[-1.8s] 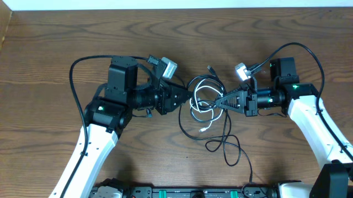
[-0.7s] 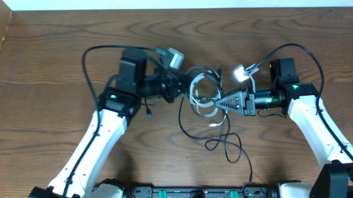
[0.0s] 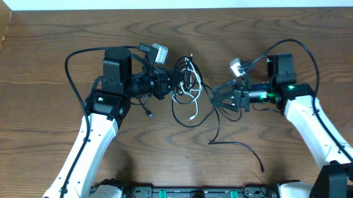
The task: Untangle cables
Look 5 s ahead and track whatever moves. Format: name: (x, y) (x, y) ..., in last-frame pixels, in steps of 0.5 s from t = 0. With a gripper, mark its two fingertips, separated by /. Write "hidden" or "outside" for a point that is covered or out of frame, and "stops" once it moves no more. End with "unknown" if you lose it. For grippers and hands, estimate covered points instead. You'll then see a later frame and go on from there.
white USB cable: (189, 86) (191, 89) (195, 89) (199, 87) (200, 89) (196, 96) (193, 94) (195, 96) (196, 99) (195, 99) (185, 86)
black cable bundle: (199, 105) (199, 105) (200, 106) (200, 107) (200, 107) (200, 107) (199, 105) (199, 105) (199, 105) (196, 103) (184, 97)
robot's left gripper: (184, 76)/(185, 76) (189, 80)/(190, 81) (183, 77)/(183, 77) (185, 82)/(186, 82) (185, 84)/(186, 85) (183, 81)/(183, 82) (181, 77)/(182, 77) (187, 81)/(187, 82) (187, 82)/(188, 83) (184, 79)/(184, 80) (154, 61)/(154, 62)
robot's right gripper: (210, 99)/(211, 92) (193, 90)/(193, 90) (210, 89)/(210, 89) (216, 77)/(216, 77) (222, 55)/(222, 55) (221, 67)/(225, 64) (198, 99)/(202, 98) (200, 84)/(204, 88) (186, 86)/(190, 90) (191, 97)/(191, 97) (210, 98)/(210, 98)

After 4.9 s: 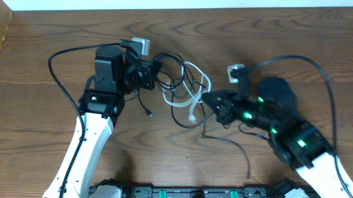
white USB cable: (190, 91) (173, 71) (149, 70) (179, 73) (193, 79) (206, 79) (223, 69) (230, 69) (256, 71) (281, 72) (307, 74)
black cable bundle: (188, 98) (175, 95) (167, 88) (179, 89) (185, 91) (191, 90) (183, 79) (173, 77) (174, 83) (175, 89) (175, 96)
robot's left gripper: (159, 63)/(160, 63) (134, 61)/(135, 60) (136, 57)/(137, 57) (173, 56)/(173, 56) (181, 62)/(182, 63) (187, 71)/(187, 71) (158, 50)/(158, 50) (141, 44)/(141, 43) (112, 53)/(113, 52) (135, 64)/(136, 63) (128, 77)/(129, 77)
robot's right gripper: (204, 96)/(204, 96) (255, 96)/(255, 96) (273, 104)/(279, 103) (226, 100)/(237, 98) (207, 83)/(221, 82) (236, 70)/(236, 70) (295, 83)/(295, 83) (306, 81)/(306, 81) (276, 82)/(276, 82) (308, 56)/(308, 56) outside

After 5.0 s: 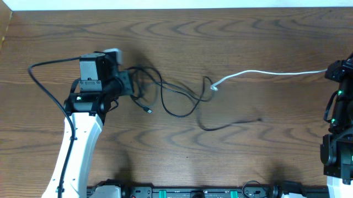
white USB cable: (307, 74) (284, 68) (262, 70) (228, 83) (223, 86) (218, 83) (214, 80) (233, 77) (252, 75) (252, 63) (251, 51)
black cable bundle: (175, 96) (178, 102) (198, 112) (203, 114) (195, 110) stops
robot's left gripper: (128, 77)/(129, 77) (123, 76)/(124, 75) (175, 95)/(176, 96) (175, 99)/(175, 99) (155, 88)/(156, 88) (153, 87)/(154, 87) (153, 88)/(154, 88) stops
robot's right gripper: outside (351, 36)/(351, 36) (291, 31)/(291, 31) (228, 59)/(228, 59) (236, 53)/(236, 53) (210, 69)/(210, 69) (248, 39)/(248, 39) (315, 27)/(315, 27) (263, 46)/(263, 46) (247, 44)/(247, 44) (274, 17)/(274, 17)

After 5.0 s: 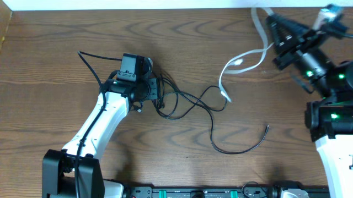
white USB cable: (251, 51) (274, 58) (296, 68) (323, 70) (342, 77) (342, 85) (340, 88) stops
robot's right gripper: (274, 17)/(274, 17) (335, 10)/(335, 10) (337, 31)/(337, 31) outside outside outside outside (339, 80)/(352, 86) (325, 83)/(340, 90) (326, 81)/(340, 88) (327, 85)/(335, 88)

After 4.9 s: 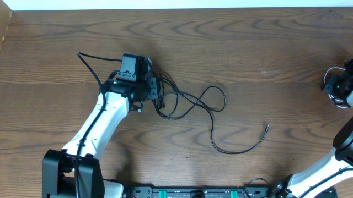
white USB cable: (340, 89) (339, 92) (335, 104) (334, 109) (334, 109) (334, 109) hidden hidden (334, 109) stops
black cable bundle: (194, 108) (194, 108) (194, 108) (194, 108) (194, 108) (199, 110) (201, 107) (199, 106) (197, 105) (192, 112) (183, 106)
robot's left gripper: (152, 90)/(153, 90) (152, 91)/(153, 91) (152, 92)/(153, 92) (152, 92)/(153, 92) (154, 92)/(155, 91) (177, 90)/(177, 90) (183, 88)/(183, 88) (182, 86)/(183, 87) (181, 84)/(182, 85) (159, 86)/(178, 84) (128, 93)/(152, 83)
robot's right gripper: (330, 83)/(337, 85) (321, 91)/(334, 97) (313, 100)/(331, 113) (316, 94)/(338, 111) (338, 55)/outside (251, 80)/(271, 87) (232, 83)/(241, 85) (208, 96)/(220, 95) (194, 103)/(206, 99) (195, 107)/(208, 101) (188, 109)/(200, 103)

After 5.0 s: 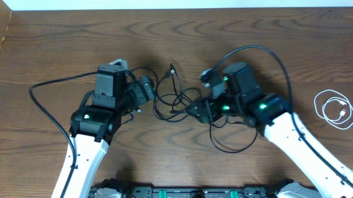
black cable bundle: (183, 106) (183, 106) (191, 105) (200, 105) (202, 105) (200, 106) (197, 107) (193, 109) (188, 112) stops
robot's left gripper: (128, 93)/(152, 83) (91, 113)/(111, 90) (91, 118)/(113, 96) (136, 91)/(157, 90) (159, 94)/(173, 92) (197, 96)/(212, 91) (195, 109)/(212, 104) (171, 104)/(176, 103) (183, 99)/(184, 99) (174, 100)/(182, 98) (180, 98)/(181, 97)
robot's right gripper: (188, 109)/(200, 103) (182, 108)/(196, 110) (184, 96)/(184, 96) (196, 76)/(196, 76) (197, 79)/(197, 79) (194, 85)/(194, 85) (224, 79)/(224, 79) (263, 76)/(267, 75) (241, 89)/(260, 86) (226, 91)/(244, 90) (229, 89)/(248, 89)

